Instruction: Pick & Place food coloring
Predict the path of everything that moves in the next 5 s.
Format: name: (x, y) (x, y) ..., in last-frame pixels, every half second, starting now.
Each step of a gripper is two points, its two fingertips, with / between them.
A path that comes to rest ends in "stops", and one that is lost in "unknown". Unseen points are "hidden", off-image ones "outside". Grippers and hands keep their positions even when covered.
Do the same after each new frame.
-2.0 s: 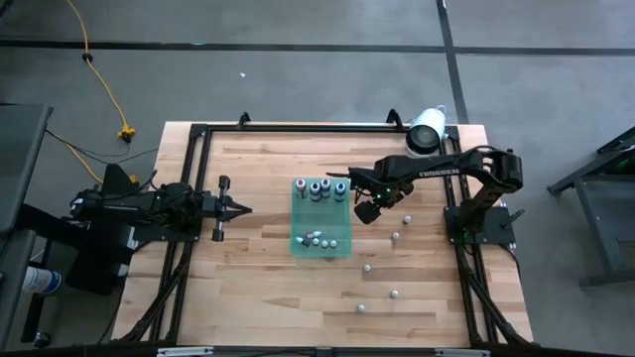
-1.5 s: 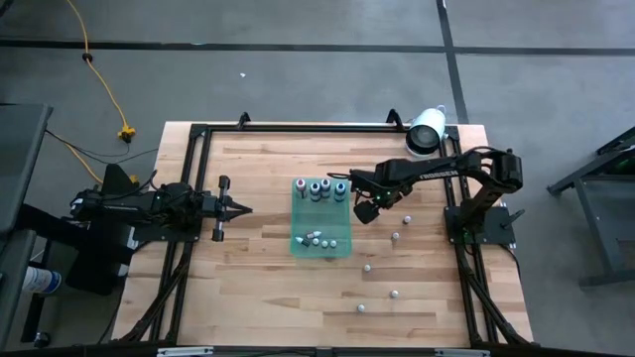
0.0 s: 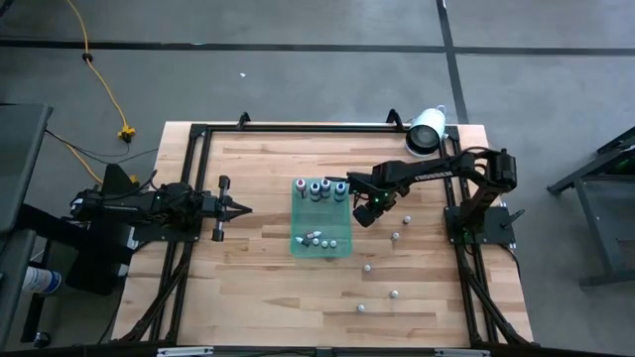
robot's right gripper: (376, 213)/(379, 211) (368, 209)/(370, 207) (350, 210)/(352, 207) (342, 226)/(343, 222) (343, 229)/(342, 225) (342, 238)/(341, 234) (343, 243)/(342, 239) (343, 247)/(341, 241) (342, 243)/(340, 236) (353, 227)/(353, 218) (378, 219)/(386, 211)

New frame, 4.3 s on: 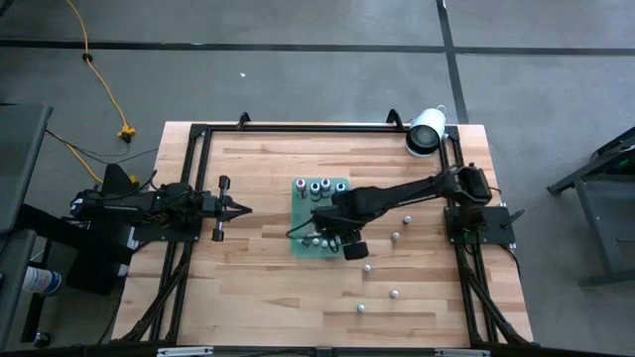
robot's right gripper: (345, 234)/(343, 226) (370, 218)/(374, 210) (389, 230)/(403, 223) (388, 239)/(402, 234) (389, 238)/(403, 232) (390, 237)/(401, 232) (391, 237)/(400, 234) (393, 236)/(399, 234) (394, 237)/(397, 236) (385, 238)/(388, 237) (369, 232)/(371, 231)

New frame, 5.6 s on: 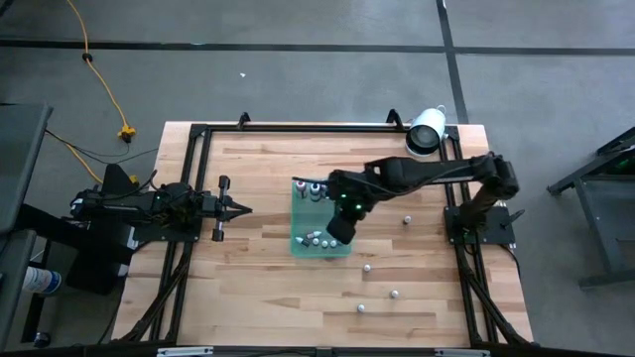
robot's right gripper: (336, 225)/(337, 222) (328, 225)/(329, 222) (337, 228)/(338, 225) (338, 232)/(339, 229) (339, 235)/(340, 232) (338, 238)/(341, 230) (337, 237)/(341, 227) (342, 221)/(347, 211) (378, 203)/(385, 193) (410, 205)/(421, 198) (407, 219)/(418, 214)

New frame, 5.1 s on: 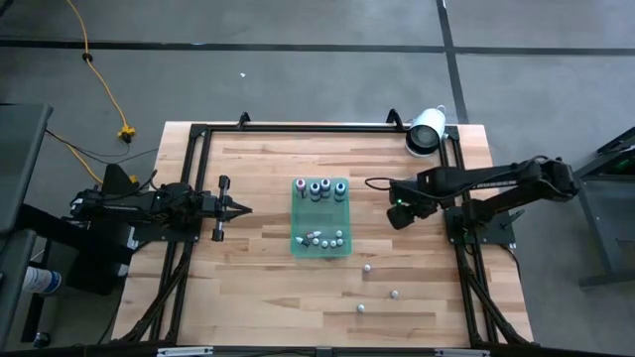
robot's right gripper: (405, 220)/(416, 215) (403, 221)/(413, 217) (401, 222)/(411, 218) (403, 221)/(410, 218) (407, 221)/(409, 220) (401, 222)/(404, 220) (389, 207)/(390, 206) (376, 196)/(377, 194) (348, 198)/(349, 196) (338, 209)/(338, 206) (336, 219)/(336, 216)

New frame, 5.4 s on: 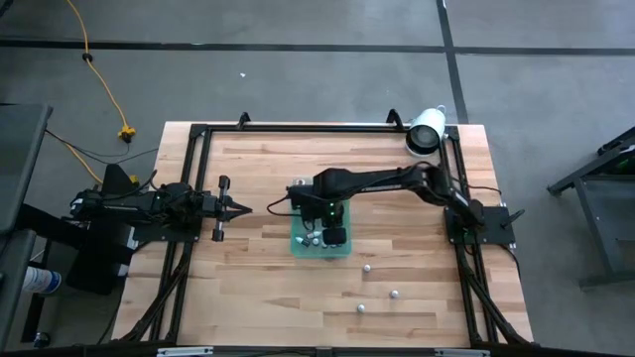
robot's right gripper: (332, 223)/(332, 220) (333, 232)/(332, 229) (332, 234)/(332, 231) (332, 235)/(331, 232) (332, 236)/(331, 229) (332, 235)/(331, 226) (341, 231)/(340, 221) (359, 234)/(359, 224) (385, 256)/(386, 245) (396, 302)/(394, 291) (382, 315)/(375, 306)

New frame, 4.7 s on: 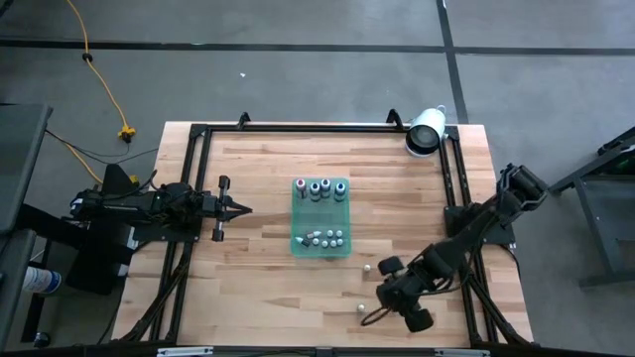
robot's right gripper: (393, 312)/(388, 301) (376, 314)/(369, 305) (367, 312)/(360, 303) (364, 311)/(358, 302) (365, 313)/(358, 305) (363, 314)/(356, 306) (363, 313)/(357, 305) (363, 313)/(357, 305) (361, 311)/(359, 308) (357, 308)/(355, 305) (344, 291)/(342, 287)

